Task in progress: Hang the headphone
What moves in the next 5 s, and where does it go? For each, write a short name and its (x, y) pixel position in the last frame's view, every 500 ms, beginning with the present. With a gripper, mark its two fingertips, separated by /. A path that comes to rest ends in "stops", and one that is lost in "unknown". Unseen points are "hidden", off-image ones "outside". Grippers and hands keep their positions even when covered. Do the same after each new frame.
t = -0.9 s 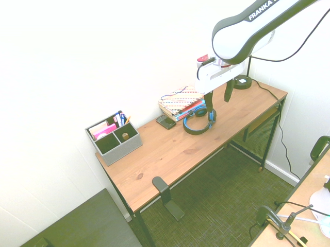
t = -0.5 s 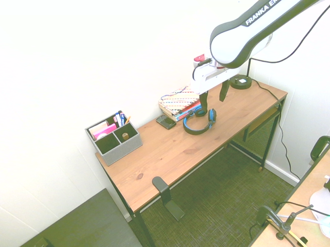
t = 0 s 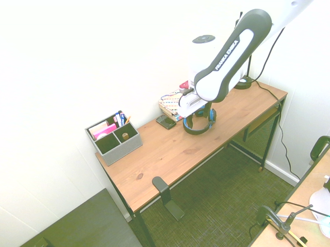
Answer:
black and blue headphones: (200, 120) (200, 120) (200, 120) (201, 120) (204, 117) (209, 117) (209, 145) (206, 185) hidden hidden hidden
robot gripper: (190, 128)/(206, 117) (184, 135)/(198, 125) (185, 137)/(194, 129) (188, 135)/(193, 131) (191, 129)/(194, 126) (193, 128)/(197, 126) (190, 159)/(195, 156) (183, 204)/(187, 200) (176, 216)/(179, 212) (170, 224)/(174, 221) (167, 228)/(179, 218)

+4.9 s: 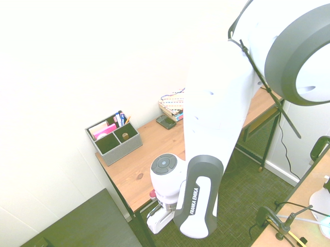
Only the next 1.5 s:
robot gripper: (168, 226)/(179, 218) (163, 231)/(181, 218) (176, 189)/(193, 175) (186, 158)/(202, 145)

